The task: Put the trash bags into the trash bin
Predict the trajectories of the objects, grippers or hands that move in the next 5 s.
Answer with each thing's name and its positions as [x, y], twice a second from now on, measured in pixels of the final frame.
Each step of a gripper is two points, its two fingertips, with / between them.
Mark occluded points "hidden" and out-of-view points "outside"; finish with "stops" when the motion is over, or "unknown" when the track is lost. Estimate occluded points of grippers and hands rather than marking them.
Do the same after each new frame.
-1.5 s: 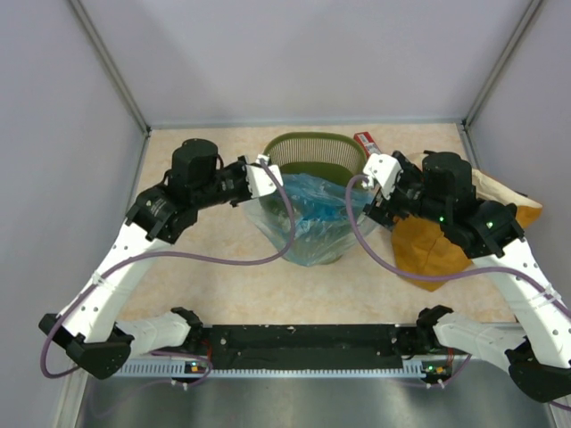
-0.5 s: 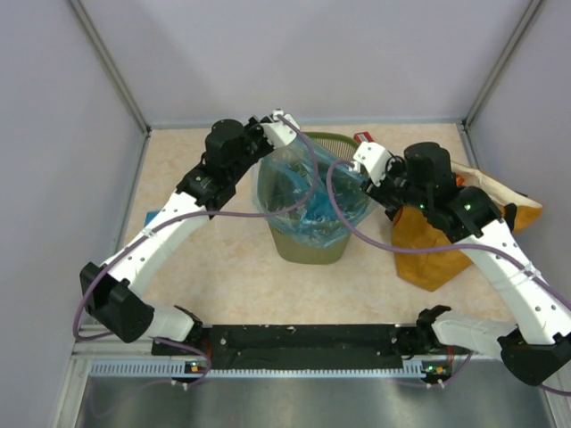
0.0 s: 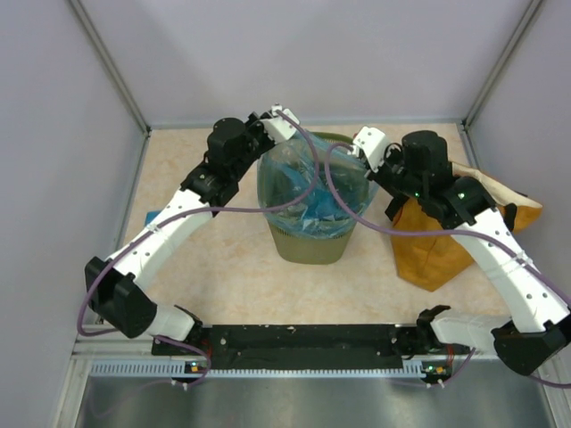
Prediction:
translucent blue trash bag: [314, 185] [316, 182] [318, 178] [319, 176] [320, 174] [321, 173] [321, 176] [316, 178] stops
robot's left gripper: [265, 120]/[265, 120] [266, 122]/[266, 122] [261, 122]/[261, 122] [264, 128]/[264, 128] [267, 130]/[267, 130] [270, 130]/[270, 130] [262, 124]/[271, 134] [242, 125]/[258, 139] [237, 138]/[254, 152] [226, 138]/[245, 153] [249, 168]/[259, 196]
robot's right gripper: [378, 169]/[378, 168] [378, 159]/[379, 159] [376, 148]/[377, 147] [371, 149]/[371, 149] [371, 148]/[371, 148] [373, 150]/[373, 150] [373, 155]/[374, 155] [371, 165]/[371, 165] [366, 170]/[377, 161] [375, 156]/[393, 141] [371, 141]/[391, 120]

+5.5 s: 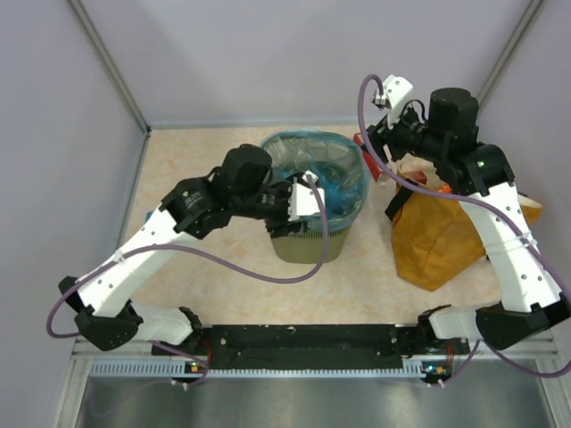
robot's left gripper: [308, 203]/[309, 229] [316, 213]/[315, 230] [313, 229]/[313, 229] [300, 236]/[300, 236] [294, 232]/[294, 232] [294, 232]/[294, 232] [294, 231]/[294, 231] [293, 231]/[293, 231] [290, 233]/[290, 233] [289, 231]/[289, 231] [290, 228]/[289, 229]
robot's right gripper: [362, 145]/[381, 125] [364, 153]/[382, 134] [362, 154]/[380, 134] [350, 147]/[367, 127] [331, 156]/[344, 136] [332, 157]/[339, 145] [339, 146]/[339, 145] [343, 139]/[343, 138] [347, 128]/[347, 128] [354, 128]/[355, 127] [347, 132]/[361, 121]

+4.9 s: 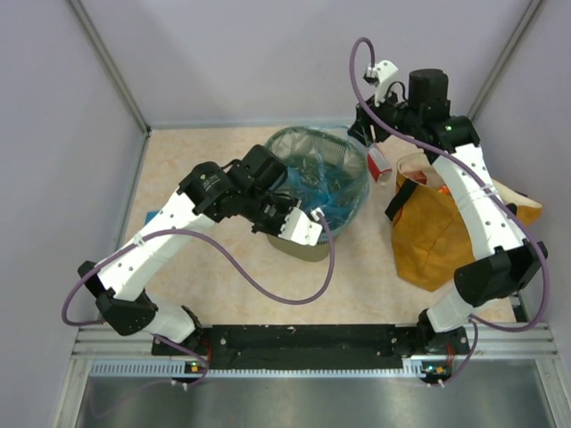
translucent blue trash bag: [316, 181] [315, 179] [311, 181] [310, 181] [310, 180] [310, 179] [310, 174] stops
robot's left gripper: [290, 229]/[290, 229] [296, 209]/[291, 220] [288, 178]/[285, 220] [237, 187]/[256, 222] [245, 210]/[264, 238] [246, 199]/[268, 225] [234, 187]/[261, 207] [218, 173]/[248, 187] [212, 171]/[242, 184] [233, 192]/[256, 212] [249, 195]/[267, 212]
robot's right gripper: [348, 132]/[362, 121] [349, 132]/[363, 121] [355, 136]/[369, 124] [369, 137]/[384, 128] [357, 151]/[367, 143] [356, 165]/[362, 160] [363, 170]/[368, 165] [363, 192]/[368, 187] [371, 176]/[380, 169] [381, 148]/[392, 138] [365, 163]/[374, 154]

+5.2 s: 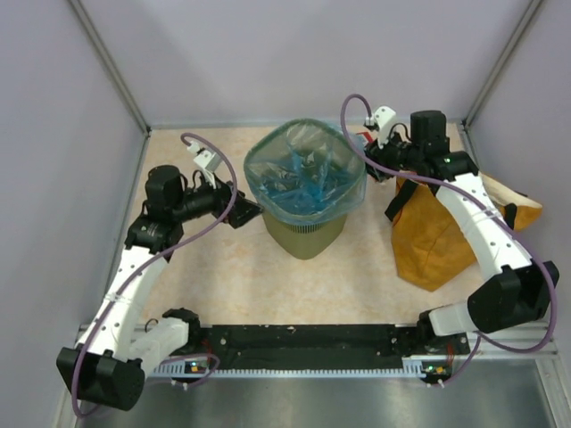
translucent blue trash bag: [305, 172] [296, 176] [291, 177] stops
olive green trash bin: [305, 185] [296, 189] [291, 191] stops
robot's left gripper: [246, 195]/[264, 207] [237, 195]/[247, 199] [238, 197]/[241, 198] [236, 195]/[236, 195] [234, 197]/[234, 197] [234, 198]/[234, 198] [234, 198]/[234, 198] [234, 198]/[234, 198] [233, 197]/[233, 197] [233, 204]/[233, 204] [233, 207]/[233, 207]
robot's right gripper: [362, 168]/[371, 159] [350, 182]/[359, 172] [346, 190]/[354, 180] [356, 177]/[368, 163] [349, 150]/[366, 136] [345, 150]/[353, 143] [343, 152]/[349, 147] [343, 154]/[346, 150] [343, 156]/[343, 156] [345, 164]/[345, 164] [346, 173]/[346, 173]

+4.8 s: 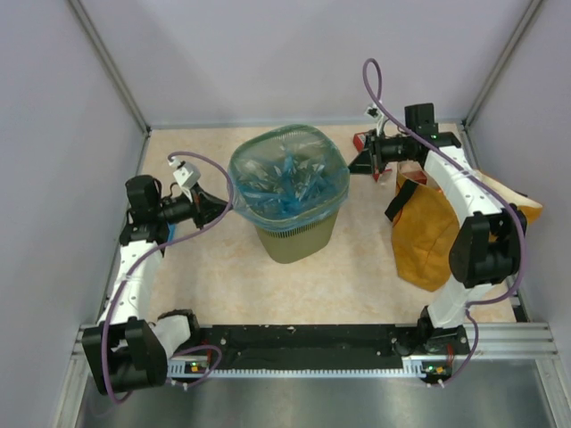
robot's left gripper: [232, 205]/[232, 205] [234, 207]/[234, 207] [231, 188]/[241, 202] [226, 179]/[239, 189] [216, 158]/[232, 167] [222, 163]/[236, 175] [222, 165]/[236, 178] [222, 165]/[236, 179] [222, 166]/[236, 180] [222, 167]/[236, 181] [229, 177]/[229, 178]
robot's right gripper: [346, 171]/[346, 171] [352, 164]/[359, 156] [353, 174]/[358, 164] [339, 192]/[343, 179] [320, 218]/[324, 201] [349, 186]/[360, 171] [342, 188]/[345, 180] [343, 187]/[341, 181] [343, 182]/[341, 179] [342, 175]/[342, 175] [342, 172]/[342, 172]

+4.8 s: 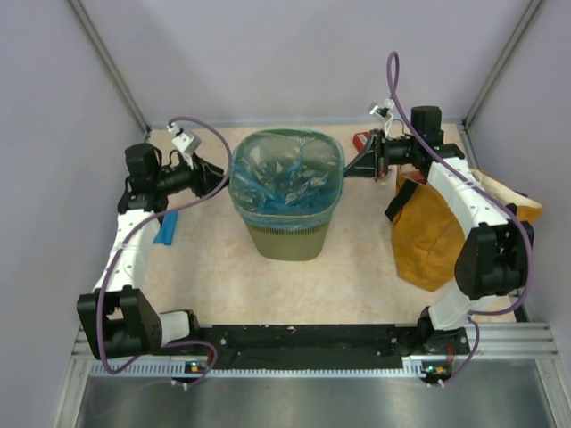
robot's left gripper: [225, 171]/[233, 179] [230, 180]/[230, 180] [231, 186]/[232, 187] [220, 166]/[228, 191] [226, 161]/[228, 193] [225, 155]/[228, 189] [232, 158]/[234, 188] [236, 172]/[236, 176] [236, 178]/[236, 178] [237, 183]/[237, 183] [238, 183]/[238, 183]
robot's right gripper: [342, 173]/[342, 173] [344, 179]/[344, 179] [342, 189]/[342, 189] [344, 178]/[345, 178] [338, 179]/[339, 178] [338, 181]/[339, 181] [338, 181]/[339, 180] [339, 181]/[339, 180] [339, 179]/[339, 179] [341, 190]/[341, 189] [341, 202]/[347, 192]

